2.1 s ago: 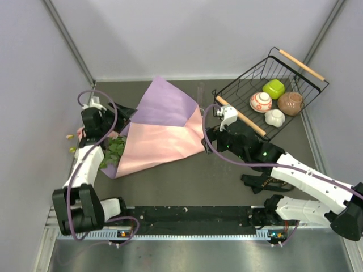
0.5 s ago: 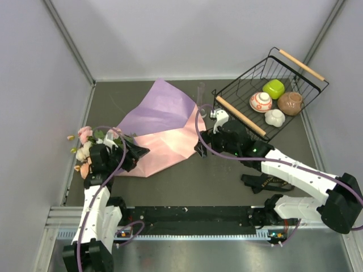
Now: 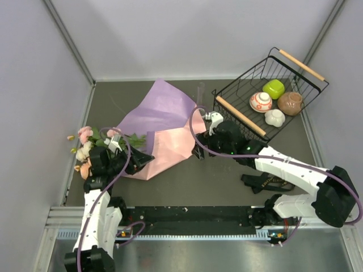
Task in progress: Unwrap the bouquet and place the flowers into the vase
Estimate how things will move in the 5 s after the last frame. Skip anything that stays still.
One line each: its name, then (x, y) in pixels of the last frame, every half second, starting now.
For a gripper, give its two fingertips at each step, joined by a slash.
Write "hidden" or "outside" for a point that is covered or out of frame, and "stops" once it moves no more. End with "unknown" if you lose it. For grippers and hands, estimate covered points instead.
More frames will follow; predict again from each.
purple and pink wrapping paper: (160, 131) (161, 131) (161, 131) (161, 131) (161, 131) (161, 131) (163, 138) (164, 145) (165, 153) stops
robot's left gripper: (148, 163)/(153, 157) (151, 171)/(155, 166) (151, 176)/(156, 171) (150, 175)/(156, 170) (137, 151)/(146, 149) (137, 152)/(145, 149) (123, 160)/(135, 154) (125, 146)/(136, 141) (158, 161)/(164, 156) (152, 172)/(157, 167) (149, 172)/(155, 167)
robot's right gripper: (193, 151)/(208, 144) (170, 139)/(184, 133) (156, 126)/(171, 120) (163, 142)/(175, 137) (188, 164)/(201, 158) (194, 173)/(207, 166) (189, 150)/(204, 141) (170, 161)/(182, 154) (182, 162)/(196, 153) (177, 151)/(190, 142) (190, 144)/(203, 135)

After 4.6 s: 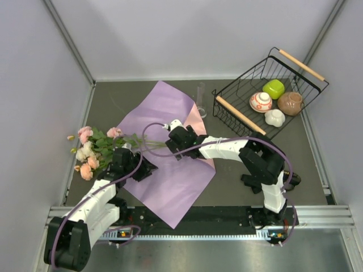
purple and pink wrapping paper: (166, 153) (166, 152) (167, 152) (169, 152) (171, 151) stops
robot's left gripper: (151, 172)/(157, 167) (148, 172)/(154, 167) (146, 172)/(152, 167) (145, 172)/(150, 167) (139, 171)/(144, 166) (133, 171)/(139, 164) (153, 163)/(160, 157) (167, 166)/(174, 161) (166, 163)/(173, 158) stops
robot's right gripper: (178, 152)/(191, 142) (197, 144)/(211, 136) (215, 141)/(231, 134) (224, 137)/(241, 130) (212, 139)/(230, 132) (188, 156)/(203, 148) (199, 155)/(213, 152) (221, 147)/(231, 149) (223, 148)/(235, 149) (227, 157)/(238, 161) (220, 158)/(229, 160)

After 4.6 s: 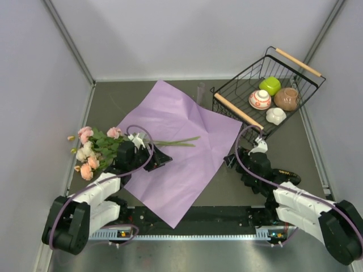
cream rose stem: (112, 147) (112, 147) (112, 147) (112, 147) (112, 147) (112, 147) (112, 145) (110, 133) (107, 120) (111, 109) (153, 107)
robot's left gripper: (165, 163)/(172, 158) (164, 163)/(171, 159) (163, 165)/(170, 160) (160, 164)/(168, 159) (144, 148)/(150, 143) (136, 148)/(139, 140) (141, 150)/(142, 145) (141, 147)/(142, 145) (132, 132)/(132, 132) (145, 126)/(145, 126) (174, 149)/(174, 149)
robot's right gripper: (225, 157)/(236, 161) (221, 157)/(227, 159) (219, 158)/(219, 158) (215, 163)/(217, 163) (221, 161)/(229, 162) (227, 163)/(235, 164) (228, 163)/(236, 164) (227, 163)/(236, 163) (228, 160)/(237, 159) (217, 158)/(229, 154) (196, 155)/(204, 147)

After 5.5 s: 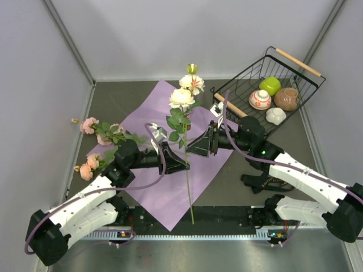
cream rose stem: (185, 116) (198, 98) (225, 47) (232, 16) (226, 14) (217, 14) (211, 18) (207, 24) (205, 28) (203, 34) (205, 34)
robot's left gripper: (190, 166)/(190, 166) (193, 164)/(193, 165) (160, 135)/(173, 145) (147, 140)/(161, 145) stops
robot's right gripper: (185, 149)/(187, 146) (185, 146)/(185, 146) (210, 78)/(210, 78) (228, 29)/(228, 29) (226, 10)/(226, 10) (216, 15)/(216, 15) (211, 28)/(211, 28) (204, 43)/(204, 43) (199, 55)/(200, 55) (199, 60)/(199, 60) (198, 60)/(203, 58)

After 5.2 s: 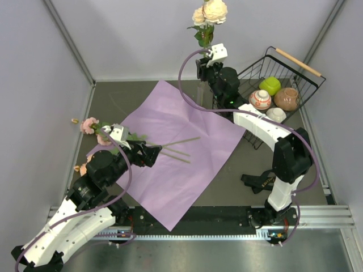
cream rose stem: (206, 32) (209, 31) (214, 31) (212, 30) stops
pink rose stem: (112, 135) (112, 135) (112, 135) (112, 135) (112, 135) (112, 135) (112, 135) (112, 135) (112, 134) (113, 134) (110, 120)
robot's left gripper: (146, 142)/(161, 146) (146, 142)/(161, 146) (146, 142)/(161, 146) (146, 142)/(162, 146) (147, 142)/(164, 144) (130, 143)/(142, 133) (141, 153)/(144, 145) (144, 149)/(145, 146) (145, 146)/(147, 142) (146, 148)/(147, 145) (141, 137)/(141, 137)
robot's right gripper: (197, 60)/(205, 58) (195, 63)/(207, 60) (194, 65)/(208, 61) (194, 72)/(209, 68) (201, 76)/(218, 71) (200, 112)/(214, 107) (208, 135)/(220, 131) (210, 138)/(222, 134) (207, 140)/(220, 136) (208, 140)/(220, 136) (207, 137)/(220, 133)

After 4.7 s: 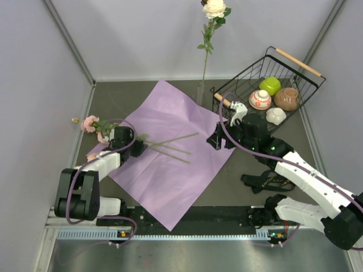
pink rose stem: (113, 133) (126, 106) (177, 74) (186, 77) (194, 81) (201, 70) (206, 49) (205, 34) (205, 18) (200, 12) (194, 14)
robot's left gripper: (146, 145)/(146, 145) (141, 127)/(141, 127) (183, 139)/(183, 139) (194, 148)/(194, 148) (194, 150)/(194, 150) (194, 149)/(194, 149) (165, 127)/(178, 137) (147, 129)/(163, 134) (145, 130)/(161, 135) stops
robot's right gripper: (207, 140)/(220, 136) (204, 133)/(216, 129) (189, 125)/(194, 120) (192, 127)/(195, 121) (193, 121)/(195, 118) (191, 116)/(192, 116) (204, 76)/(204, 76) (204, 28)/(204, 28) (202, 18)/(202, 18) (201, 13)/(201, 13) (195, 20)/(195, 20)

